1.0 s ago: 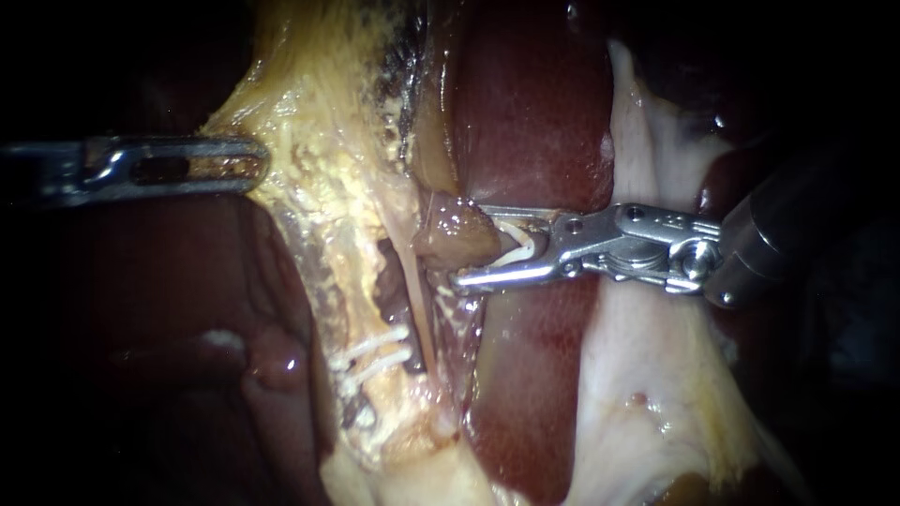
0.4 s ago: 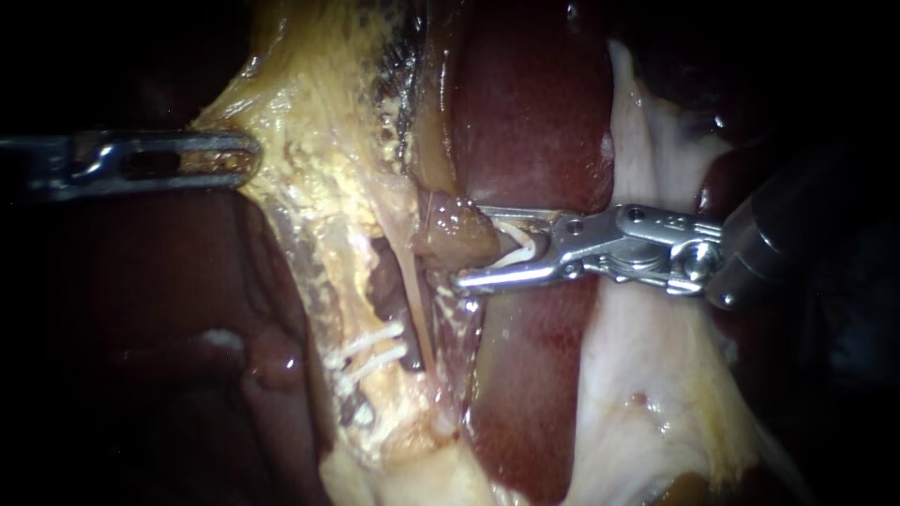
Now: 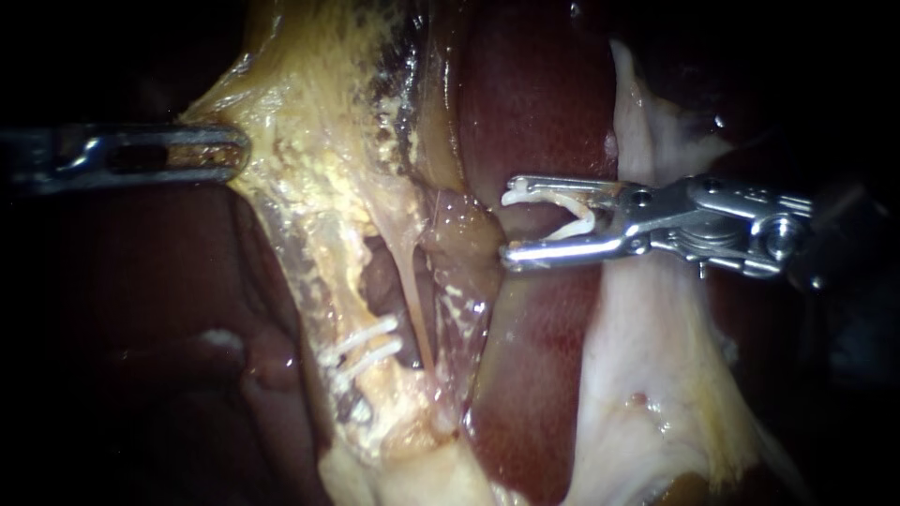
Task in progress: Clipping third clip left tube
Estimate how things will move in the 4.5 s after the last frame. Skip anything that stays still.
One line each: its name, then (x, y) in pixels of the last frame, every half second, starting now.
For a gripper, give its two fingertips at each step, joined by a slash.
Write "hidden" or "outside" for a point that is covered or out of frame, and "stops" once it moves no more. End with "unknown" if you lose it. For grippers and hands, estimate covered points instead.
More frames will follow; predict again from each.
white surgical clip: (553, 221) (450, 264) (404, 290) (392, 313) (366, 318) (370, 322) (336, 328) (302, 330) (312, 275) (321, 242)
right gripper: (509, 184)/(502, 256) (406, 224)/(394, 300) (367, 253)/(357, 326) (359, 282)/(347, 354) (336, 288)/(318, 356) (338, 291)/(328, 361) (302, 299)/(307, 367) (260, 304)/(273, 365) (266, 260)/(271, 297) (278, 239)/(280, 253)

